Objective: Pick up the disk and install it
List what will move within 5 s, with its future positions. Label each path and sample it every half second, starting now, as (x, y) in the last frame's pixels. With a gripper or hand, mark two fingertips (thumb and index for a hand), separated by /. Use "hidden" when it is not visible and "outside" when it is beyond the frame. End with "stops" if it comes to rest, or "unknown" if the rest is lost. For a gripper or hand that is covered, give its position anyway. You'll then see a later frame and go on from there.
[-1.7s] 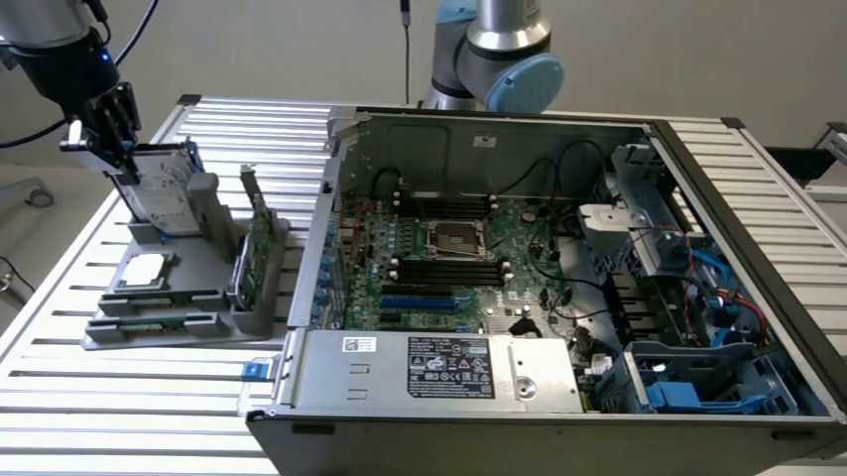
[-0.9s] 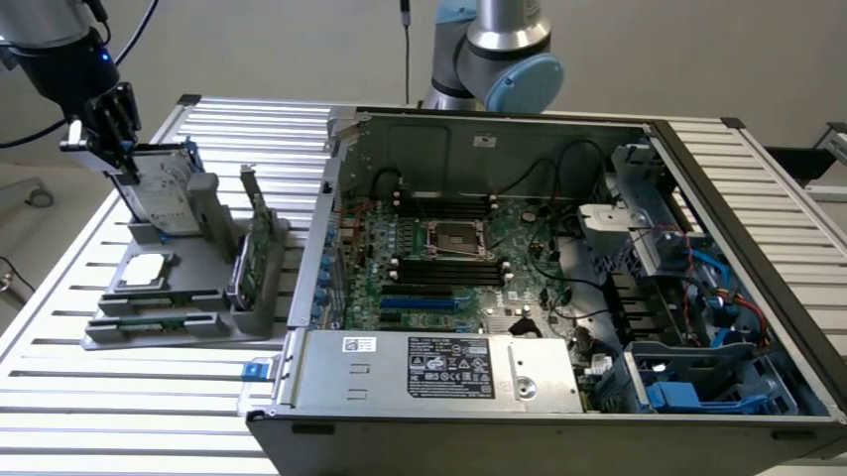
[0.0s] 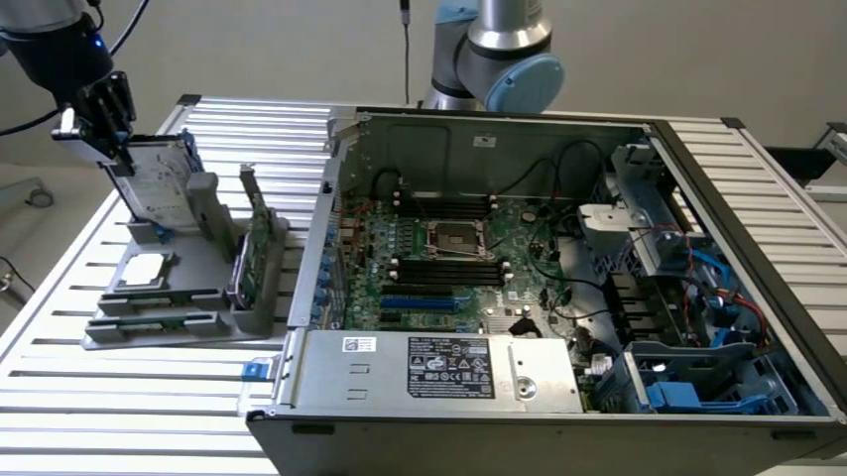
hard disk in blue caddy: (159, 185) (151, 173) (144, 159) (136, 142) (132, 126) (131, 111) (136, 102) (147, 96) (166, 88) (181, 77) (197, 65)
gripper: (132, 161)/(126, 173) (123, 146)/(117, 158) (115, 130)/(108, 142) (105, 114)/(98, 126) (97, 96)/(89, 107) (97, 80)/(89, 91) (106, 69)/(98, 80) (118, 65)/(111, 76) (136, 56)/(129, 67) (152, 42)/(145, 53) (168, 26)/(162, 37)

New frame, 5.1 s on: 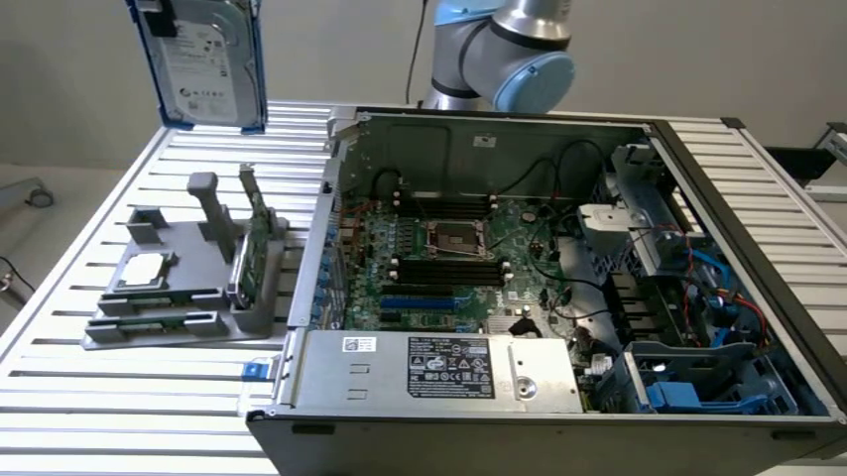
hard disk in blue caddy: (201, 62) (221, 51) (241, 47) (261, 49) (283, 51) (306, 54) (330, 56) (355, 58) (380, 60) (405, 61) (428, 62)
gripper: (172, 23)/(166, 33) (189, 6)/(183, 16) outside/(202, 7) (228, 2)/(224, 12) (251, 6)/(247, 16) (274, 8)/(272, 19) (299, 9)/(297, 21) (323, 11)/(323, 23) (348, 13)/(349, 25) (373, 16)/(375, 28) (398, 18)/(401, 30)

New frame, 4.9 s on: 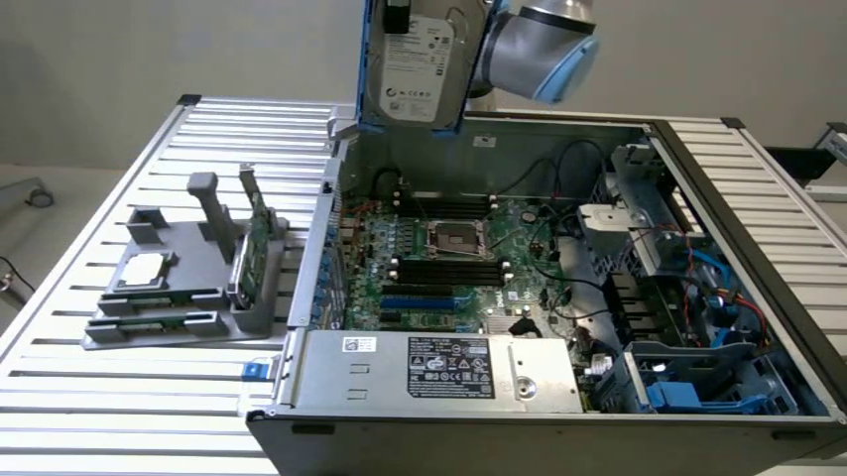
hard disk in blue caddy: (423, 62) (446, 64) (470, 66) (496, 69) (519, 70) (542, 73) (555, 75) (566, 78) (581, 82) (592, 86) (603, 91)
gripper: (393, 17)/(396, 30) (419, 20)/(422, 32) (444, 22)/(448, 35) (470, 24)/(475, 38) (496, 27)/(502, 41) (519, 32)/(526, 45) (529, 36)/(536, 50) (535, 39)/(543, 54) (554, 43)/(562, 58) (566, 49)/(575, 64) (573, 55)/(583, 71)

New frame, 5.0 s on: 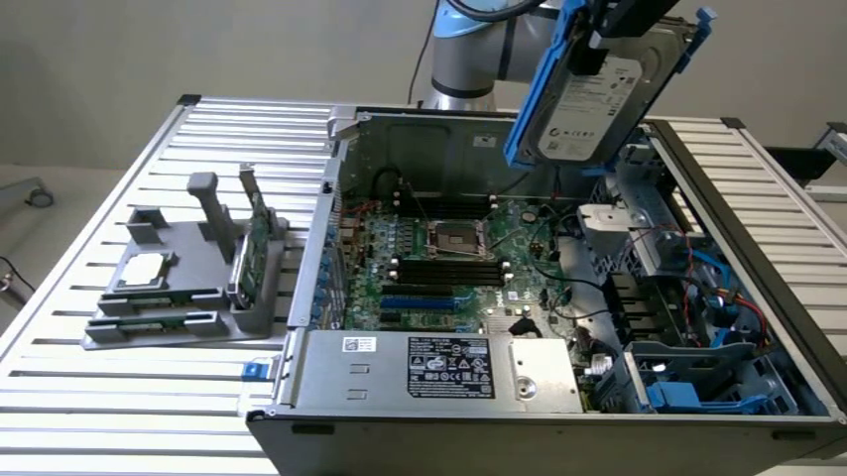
hard disk in blue caddy: (603, 91) (610, 97) (617, 103) (625, 108) (634, 114) (645, 122) (658, 131) (672, 148) (684, 163) (695, 179) (708, 198)
gripper: (573, 55)/(583, 71) (578, 60)/(588, 77) (585, 65)/(595, 83) (593, 70)/(603, 88) (601, 75)/(612, 94) (614, 81)/(626, 101) (630, 91)/(642, 112) (641, 106)/(655, 129) (652, 122)/(667, 147) (663, 139)/(679, 166) (674, 158)/(692, 186)

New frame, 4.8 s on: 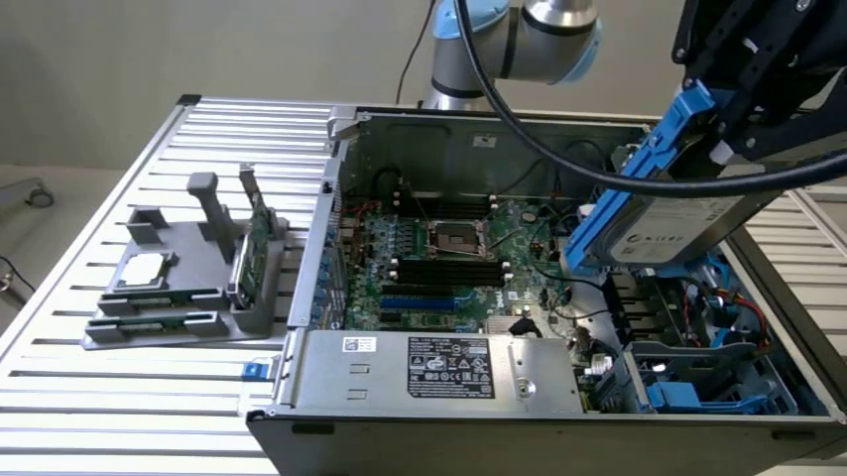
hard disk in blue caddy: (701, 189) (717, 212) (733, 236) (748, 259) (773, 275) (802, 284) (821, 292) (828, 295) stops
human hand: outside outside outside outside outside outside (793, 383)/(835, 342) (799, 378)/(835, 342) (809, 369)/(836, 342) (819, 360)/(836, 341) outside
gripper: (670, 150)/(686, 177) (682, 170)/(700, 200) (698, 192)/(718, 225) (721, 216)/(744, 252) (761, 231)/(786, 268) (794, 238)/(822, 276) (825, 245)/outside stops

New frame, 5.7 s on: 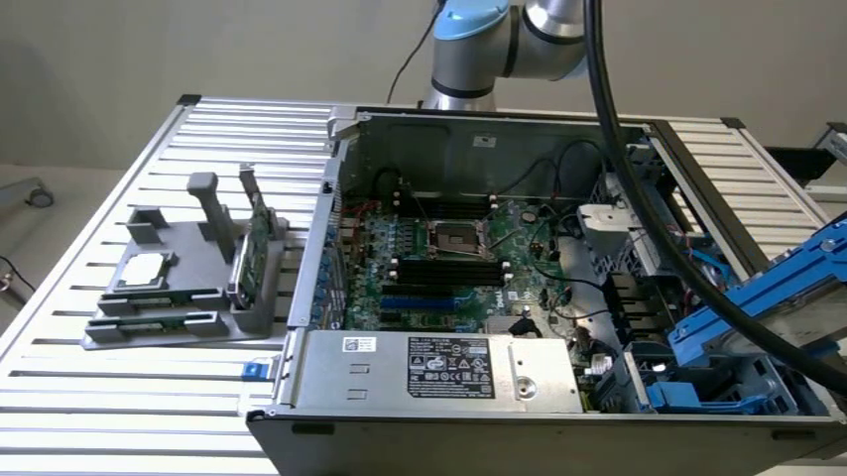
hard disk in blue caddy: (834, 296) (822, 300) (810, 298) (799, 294) (793, 290) (787, 287) (781, 287) (775, 288) (774, 292) (766, 299) (752, 308)
gripper: (831, 246)/outside (818, 252)/(845, 291) (804, 256)/(831, 294) (790, 252)/(815, 288) (783, 247)/(807, 283) (779, 248)/(802, 283) (773, 248)/(794, 283) (765, 253)/(785, 287) (765, 256)/(784, 289) (762, 264)/(780, 297) (751, 274)/(769, 307)

